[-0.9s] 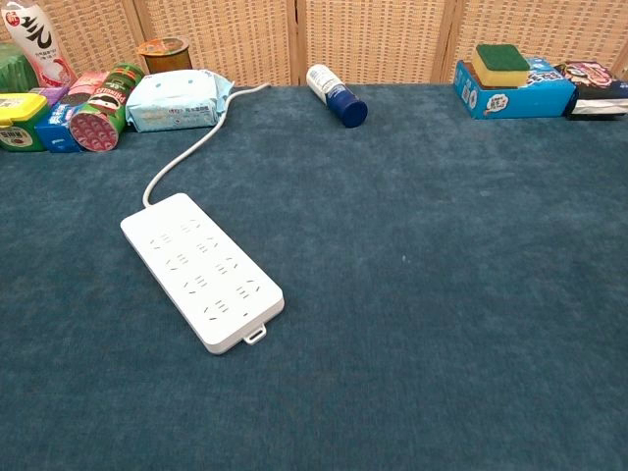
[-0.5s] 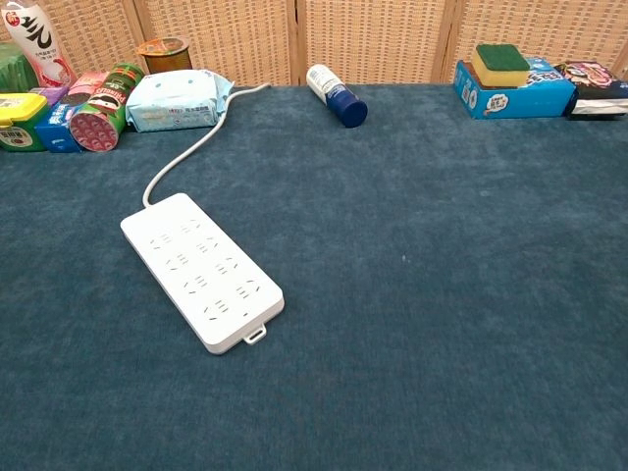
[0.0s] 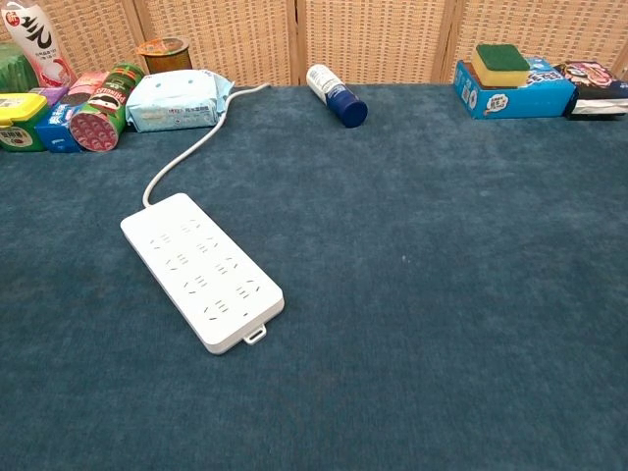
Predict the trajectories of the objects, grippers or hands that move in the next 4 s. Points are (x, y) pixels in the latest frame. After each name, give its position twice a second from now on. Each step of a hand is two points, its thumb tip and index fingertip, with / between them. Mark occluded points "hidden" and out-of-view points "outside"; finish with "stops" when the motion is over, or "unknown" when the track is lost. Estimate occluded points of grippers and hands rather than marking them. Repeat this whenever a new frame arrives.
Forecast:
five-fingered robot hand: outside (0, 191)/(60, 161) (62, 188)/(108, 185) (101, 195)/(138, 204) (116, 200)/(151, 209) (128, 208)/(160, 218) (132, 210)/(163, 221) (121, 189)/(157, 197) (31, 163)/(54, 113)

